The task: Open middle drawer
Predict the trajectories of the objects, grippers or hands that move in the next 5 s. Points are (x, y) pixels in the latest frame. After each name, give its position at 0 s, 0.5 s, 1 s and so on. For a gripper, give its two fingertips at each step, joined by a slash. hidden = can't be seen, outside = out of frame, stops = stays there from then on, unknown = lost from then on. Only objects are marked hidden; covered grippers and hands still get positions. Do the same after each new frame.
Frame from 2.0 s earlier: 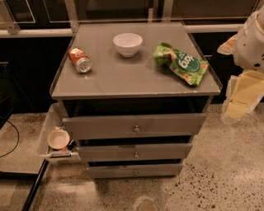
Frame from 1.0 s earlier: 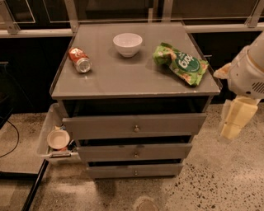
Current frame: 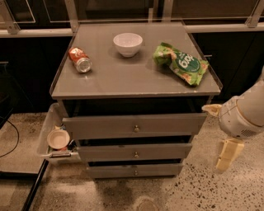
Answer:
robot gripper: (202, 108)/(219, 171) (200, 110)/(217, 172) (193, 117)/(209, 176) (187, 125)/(202, 179) (184, 132)/(197, 183) (183, 136)/(196, 185) (181, 141)/(194, 188) (177, 142)/(190, 188) (172, 143)/(186, 186) (171, 142)/(183, 185) (167, 141)/(178, 183)

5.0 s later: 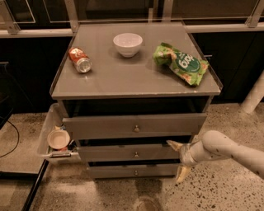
grey drawer with metal knob: (135, 150) (135, 150) (135, 150) (135, 150) (135, 150) (135, 151) (135, 151) (135, 155) (135, 156) (135, 157) (135, 159)
robot gripper: (167, 141)/(178, 183) (164, 139)/(174, 179) (164, 137)/(172, 176) (163, 137)/(170, 174) (162, 138)/(167, 169) (160, 140)/(163, 163) (159, 143)/(160, 156) (160, 148)/(162, 160) (161, 149)/(162, 162) (162, 150)/(165, 167) (163, 149)/(171, 179)

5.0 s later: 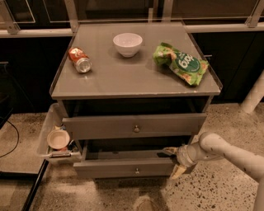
grey drawer with metal knob: (135, 159) (135, 160) (135, 160) (135, 161) (135, 161) (135, 161) (135, 162) (135, 163) (136, 166) stops
robot gripper: (163, 149)/(171, 179) (165, 155)/(168, 172) (167, 157)/(168, 170) (167, 158)/(168, 171) (167, 158)/(168, 171) (168, 158)/(172, 177) (172, 157)/(182, 192) (177, 162)/(181, 189) (178, 169)/(181, 185) (179, 173)/(181, 184) (179, 172)/(181, 185)

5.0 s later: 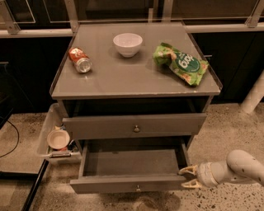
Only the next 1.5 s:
robot gripper: (179, 172)/(181, 185) (180, 168)/(193, 201) (185, 156)/(199, 201) (189, 150)/(200, 198)

